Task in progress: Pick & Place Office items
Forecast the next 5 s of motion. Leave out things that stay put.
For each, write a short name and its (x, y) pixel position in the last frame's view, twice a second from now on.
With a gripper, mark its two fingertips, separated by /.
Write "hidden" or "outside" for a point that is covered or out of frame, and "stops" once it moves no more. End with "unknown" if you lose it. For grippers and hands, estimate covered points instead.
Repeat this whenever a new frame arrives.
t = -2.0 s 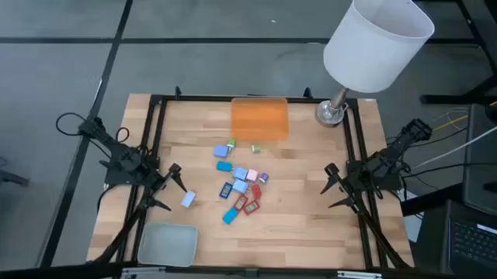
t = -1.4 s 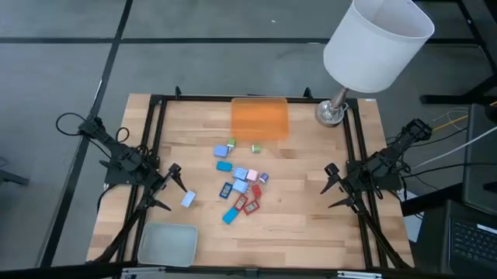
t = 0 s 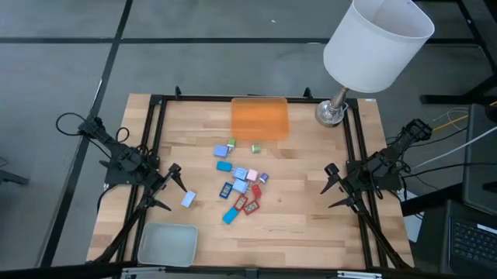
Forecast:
robot's left gripper: (187, 193)/(172, 211) (187, 193)/(172, 211) (182, 187)/(166, 207) (183, 181)/(167, 200) (189, 164)/(178, 184) (187, 166)/(175, 185) (189, 161)/(180, 179) (190, 163)/(185, 177) (197, 155)/(198, 166) (197, 161)/(202, 173) (192, 175)/(201, 184)
robot's right gripper: (328, 207)/(320, 195) (325, 204)/(319, 192) (322, 196)/(320, 183) (328, 192)/(324, 177) (327, 188)/(323, 173) (326, 186)/(323, 171) (326, 186)/(322, 171) (325, 175)/(322, 161) (320, 158)/(322, 146) stops

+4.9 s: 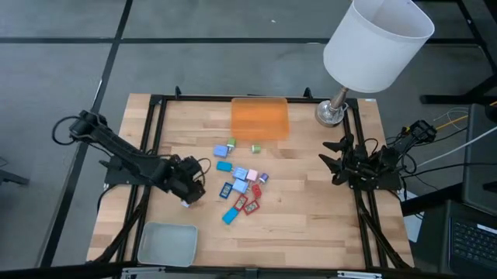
pale blue eraser: (188, 199) hidden hidden hidden hidden hidden hidden (186, 236) (182, 242) (179, 248) (179, 248)
robot's left gripper: (194, 171)/(201, 182) (183, 193)/(195, 201) (182, 200)/(194, 207) (183, 199)/(195, 205) (181, 198)/(191, 202) (184, 198)/(190, 201) (191, 202)/(195, 207) (180, 240)/(183, 246) (172, 248)/(178, 255) (179, 240)/(186, 248) (198, 187)/(208, 194)

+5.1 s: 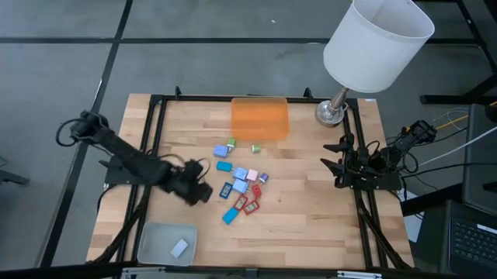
dark blue eraser: (226, 190) hidden hidden hidden hidden hidden hidden (190, 237) (179, 244) hidden hidden
robot's left gripper: (200, 180)/(210, 188) (215, 177)/(225, 186) (222, 181)/(233, 190) (221, 186)/(231, 194) (220, 186)/(229, 195) (228, 189)/(233, 194) (214, 206)/(217, 213) (177, 240)/(181, 247) (173, 244)/(180, 252) (187, 233)/(193, 241) (184, 224)/(189, 230)

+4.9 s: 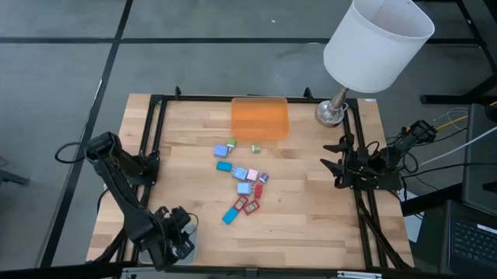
teal eraser: (230, 215) hidden hidden hidden hidden hidden hidden hidden (185, 236) hidden hidden
grey plastic tray: (169, 244) (169, 244) (169, 244) (169, 244) (169, 244) (169, 244) (169, 244) (169, 244) (170, 244) (175, 242) (180, 240)
robot's left gripper: (184, 228)/(189, 234) (211, 195)/(217, 203) (227, 199)/(236, 208) (226, 206)/(235, 215) (228, 211)/(237, 220) (228, 213)/(232, 218) (229, 212)/(230, 214) (209, 217)/(210, 220) (181, 243)/(183, 245) (175, 244)/(179, 249) (194, 229)/(198, 235)

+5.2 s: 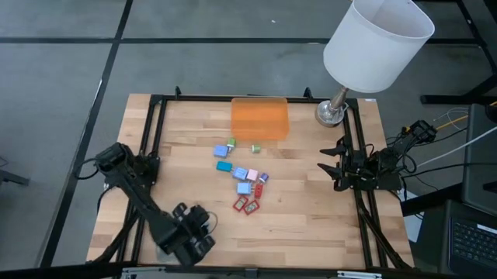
robot's left gripper: (205, 221)/(208, 225) (209, 219)/(212, 223) (204, 220)/(210, 226) (219, 189)/(224, 200) (232, 161)/(234, 175) (232, 153)/(232, 169) (235, 156)/(234, 170) (224, 163)/(225, 175) (227, 159)/(228, 172) (226, 162)/(228, 174) (224, 168)/(226, 174)

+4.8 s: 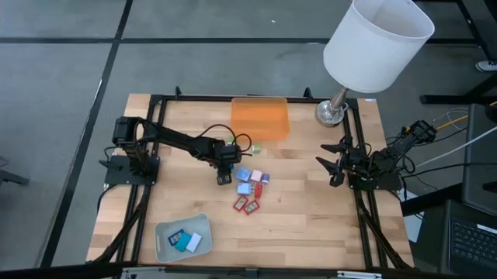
teal eraser: hidden hidden hidden (197, 217) (197, 229) (203, 225) stops
robot's left gripper: (226, 165)/(227, 172) (224, 175)/(225, 181) (211, 187)/(212, 194) (196, 216)/(198, 223) (196, 229)/(199, 237) (200, 218)/(205, 231) (214, 194)/(222, 205) (216, 187)/(225, 197) (238, 194)/(246, 204) (241, 197)/(249, 207) (240, 204)/(248, 214)

